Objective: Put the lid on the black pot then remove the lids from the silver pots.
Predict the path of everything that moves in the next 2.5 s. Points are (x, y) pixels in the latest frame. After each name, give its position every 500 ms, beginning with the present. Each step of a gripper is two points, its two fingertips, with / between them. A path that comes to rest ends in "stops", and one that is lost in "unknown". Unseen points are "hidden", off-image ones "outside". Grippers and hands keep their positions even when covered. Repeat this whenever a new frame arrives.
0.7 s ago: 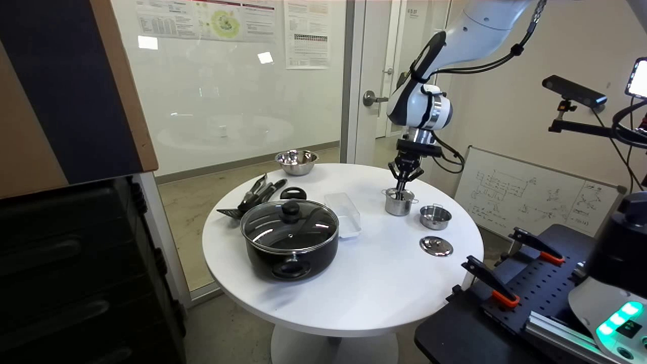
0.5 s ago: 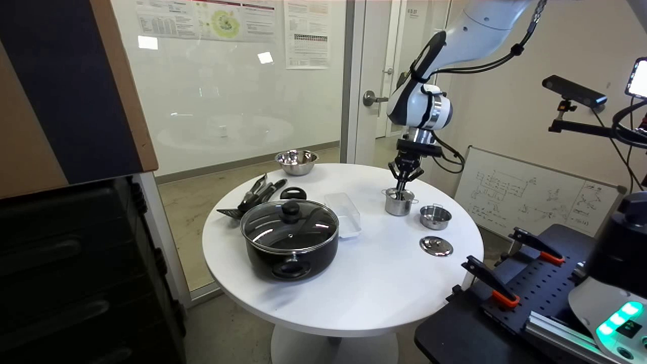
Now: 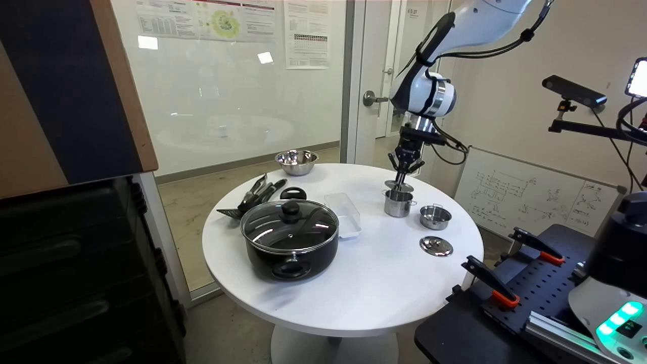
small silver pot lid: (399, 186) (407, 195) (407, 219) (403, 236) stops
small silver pot lid: (436, 246) (436, 246) (436, 246) (452, 251) (460, 253) (460, 253)
gripper: (400, 184)/(400, 184) (405, 190)/(405, 190) (412, 221)/(412, 221) (401, 233)/(401, 233) (403, 233)/(389, 234) (411, 223)/(387, 222)

